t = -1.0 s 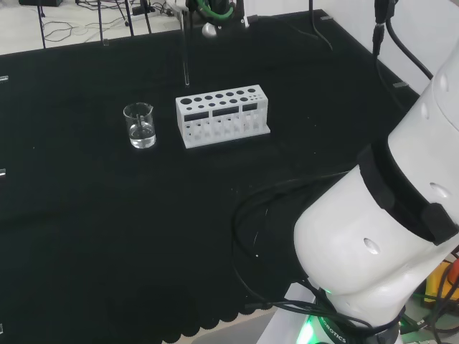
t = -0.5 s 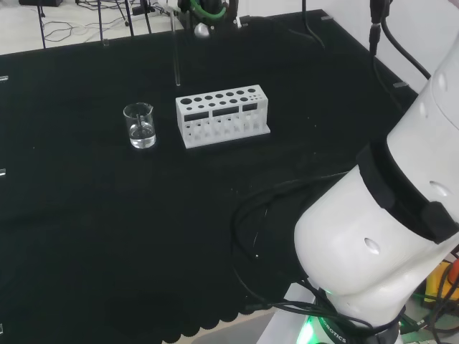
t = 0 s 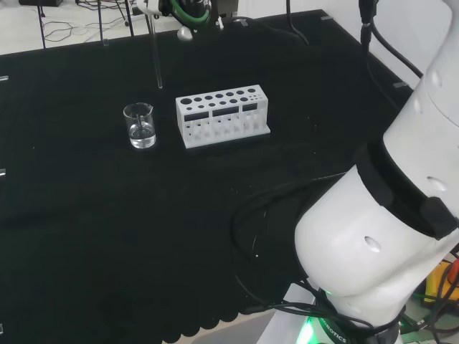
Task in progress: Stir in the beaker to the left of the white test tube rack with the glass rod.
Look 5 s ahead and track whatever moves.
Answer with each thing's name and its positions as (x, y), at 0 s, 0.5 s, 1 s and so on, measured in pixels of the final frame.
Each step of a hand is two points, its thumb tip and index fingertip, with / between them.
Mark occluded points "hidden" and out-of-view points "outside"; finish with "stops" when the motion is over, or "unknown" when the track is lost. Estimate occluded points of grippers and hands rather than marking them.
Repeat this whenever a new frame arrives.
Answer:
glass rod: (156, 47) (136, 54) (123, 62) (128, 79) (128, 93) (128, 96) (136, 94) (144, 95) (145, 96) (142, 95) (138, 95)
white robot hand: (156, 13)/(148, 11) (133, 21)/(126, 19) (120, 28)/(113, 27) (125, 47)/(118, 45) (128, 60)/(120, 59) (126, 65)/(118, 64) (135, 62)/(128, 61) (144, 63)/(137, 62) (145, 64)/(138, 63) (141, 63)/(134, 63) (138, 62)/(131, 62)

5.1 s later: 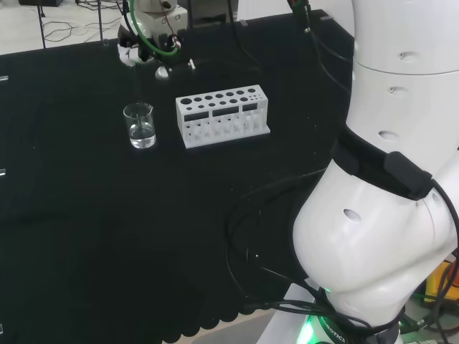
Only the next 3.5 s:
glass rod: (138, 95) (136, 95) (133, 106) (137, 102) (141, 99) (141, 97) (134, 97) (128, 97)
white robot hand: (137, 62)/(130, 62) (135, 62)/(128, 62) (131, 75)/(124, 74) (135, 71)/(128, 70) (139, 67)/(132, 66) (139, 65)/(131, 64) (132, 65)/(125, 64) (126, 65)/(118, 64)

